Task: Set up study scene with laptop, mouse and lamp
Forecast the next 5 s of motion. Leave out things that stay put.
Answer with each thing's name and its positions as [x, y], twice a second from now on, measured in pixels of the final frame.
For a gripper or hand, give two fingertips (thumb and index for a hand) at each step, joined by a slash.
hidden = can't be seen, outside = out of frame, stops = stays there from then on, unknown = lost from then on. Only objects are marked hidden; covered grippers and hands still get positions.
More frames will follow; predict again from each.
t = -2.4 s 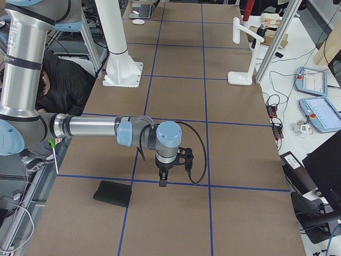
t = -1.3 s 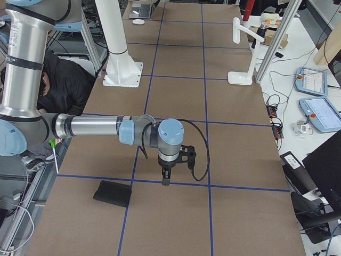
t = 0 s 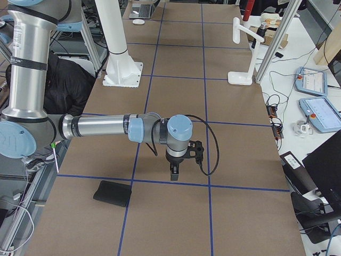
grey laptop: [144, 10] [144, 10] [144, 10] [144, 10] [144, 10] [144, 10] [144, 10] [144, 9] [143, 9] [148, 7] [156, 4]
human hand on the right: [56, 142]/[54, 145] [57, 142]/[54, 146] [58, 143]/[55, 146] [59, 143]/[55, 147] outside outside outside outside [70, 115]/[69, 119] outside outside
robot's right gripper: [173, 158]/[173, 177] [173, 157]/[173, 176] [173, 155]/[174, 174] [175, 154]/[176, 173] [176, 153]/[176, 172] [177, 149]/[177, 167] [178, 147]/[177, 166] [178, 146]/[178, 165] [178, 145]/[178, 163] [179, 143]/[179, 161] [176, 143]/[176, 161]

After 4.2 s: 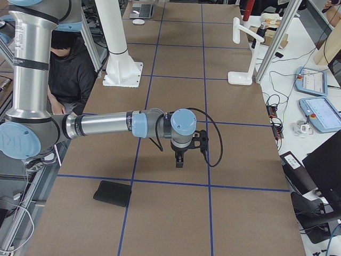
grey laptop: [143, 9] [151, 6] [159, 3] [166, 5] [172, 12] [178, 18] [176, 30] [173, 41] [173, 47] [176, 51] [180, 54]
green-handled reacher stick: [56, 149] [53, 153] [50, 157] [45, 163] [37, 170] [30, 178] [33, 179] [36, 179] [46, 165] [50, 158] [51, 156]
human hand on the left: [64, 113]/[61, 116] outside outside outside outside [45, 143]/[42, 147] [46, 143]/[43, 146] [46, 142]/[44, 146] [48, 143]/[46, 147] stops
human hand on the right: [70, 115]/[69, 119] outside outside outside outside [48, 140]/[46, 145] [49, 140]/[47, 145] [50, 140]/[47, 145] [51, 140]/[50, 144] stops
robot's left gripper: outside outside outside outside outside outside [188, 5]/[189, 6] [187, 16]/[187, 16] [186, 24]/[187, 24] [191, 30]/[192, 31] [196, 35]/[197, 36]
robot's right gripper: [178, 144]/[179, 163] [178, 143]/[178, 161] [174, 144]/[173, 163] [170, 148]/[168, 167] [167, 152]/[165, 171] [166, 155]/[163, 175] [165, 157]/[162, 177] stops

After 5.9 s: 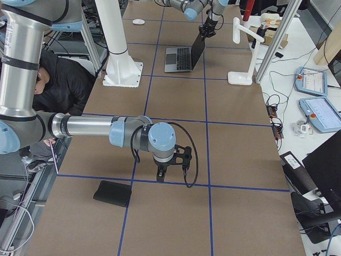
human hand on the right: [54, 140]/[53, 143] [55, 139]/[53, 143] [55, 139]/[53, 143] [56, 140]/[54, 143] [56, 139]/[54, 143] [56, 139]/[53, 143] [56, 139]/[53, 142] [56, 139]/[53, 143] [56, 140]/[53, 143] [55, 133]/[52, 137] [54, 122]/[51, 127]
robot's left gripper: [201, 40]/[202, 40] [201, 41]/[202, 42] [199, 40]/[205, 42] [197, 37]/[208, 40] [198, 28]/[209, 31] [194, 23]/[203, 28] [195, 20]/[201, 26] [197, 14]/[199, 21] [198, 10]/[199, 17] stops
robot's right gripper: [166, 157]/[162, 176] [166, 157]/[163, 176] [166, 157]/[163, 176] [166, 156]/[163, 176] [166, 156]/[163, 176] [165, 158]/[162, 177] [155, 164]/[154, 184] [146, 172]/[150, 191] [140, 175]/[146, 193] [134, 178]/[141, 195] [132, 178]/[139, 194]

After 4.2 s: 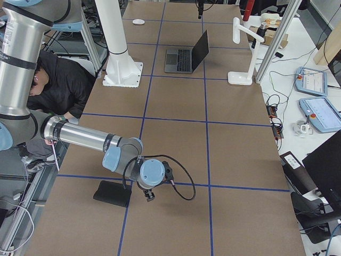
black mouse pad: [112, 193] [112, 193] [112, 193] [112, 193] [112, 193] [112, 193] [111, 192] [115, 180] [121, 165] [128, 151] [144, 121]
human hand on the right: [56, 140]/[53, 143] [55, 128]/[52, 133] [54, 120]/[50, 126] [53, 120]/[50, 126] [53, 120]/[50, 125] [53, 120]/[50, 125] [53, 120]/[50, 125] [54, 125]/[51, 130] [55, 131]/[52, 135] [56, 136]/[53, 140] [52, 128]/[48, 131]
robot's right gripper: [137, 177]/[144, 194] [133, 178]/[141, 195] [130, 180]/[136, 196] [124, 185]/[131, 201] [122, 185]/[128, 202] [121, 186]/[127, 201] [121, 191]/[123, 195] [125, 186]/[125, 187] [132, 161]/[132, 161] [137, 133]/[137, 133] [151, 111]/[151, 111]

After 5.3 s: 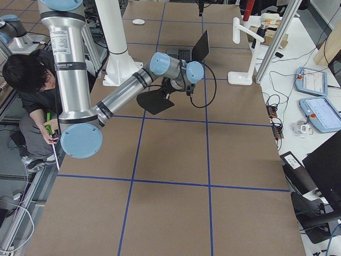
black mouse pad: [155, 101] [160, 91] [166, 85] [173, 87] [176, 87] stops
green-handled reacher stick: [53, 142] [50, 152] [48, 158] [49, 158] [44, 165] [39, 173] [47, 155] [53, 142] stops
human hand on the left: [53, 139]/[52, 144] [51, 139]/[49, 144] [50, 139]/[48, 144] [50, 138]/[48, 144] [49, 138]/[47, 144] [48, 137]/[45, 143] [50, 138]/[49, 143] stops
robot's left gripper: [199, 8]/[199, 15] [198, 8]/[199, 15] [199, 9]/[199, 16] [200, 11]/[200, 18] [199, 11]/[199, 18] [198, 12]/[199, 19] [198, 13]/[199, 19] [198, 13]/[199, 20] stops
robot's right gripper: [159, 91]/[159, 91] [163, 78]/[163, 78] [168, 75]/[168, 75] [176, 78]/[176, 79] [181, 78]/[181, 78] [186, 78]/[186, 78] [187, 77]/[187, 77] [187, 77]/[187, 77] [187, 78]/[187, 78] stops

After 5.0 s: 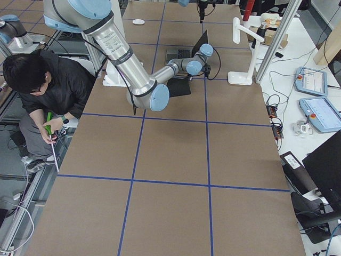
robot's left gripper: [200, 15]/[200, 22] [200, 15]/[200, 21] [200, 14]/[201, 21] [198, 13]/[198, 20] [185, 8]/[185, 14] [172, 7]/[173, 12] [160, 3]/[161, 7] [157, 2]/[158, 7] [157, 6]/[159, 10] [156, 14]/[158, 18] [151, 14]/[152, 19]
robot's right gripper: [186, 79]/[186, 80] [188, 76]/[187, 82] [199, 69]/[197, 80] [207, 70]/[206, 81] [213, 85]/[210, 96] [207, 96]/[206, 108] [198, 109]/[198, 121] [194, 109]/[194, 121] [191, 106]/[191, 118] [191, 105]/[191, 116] [191, 103]/[191, 115]

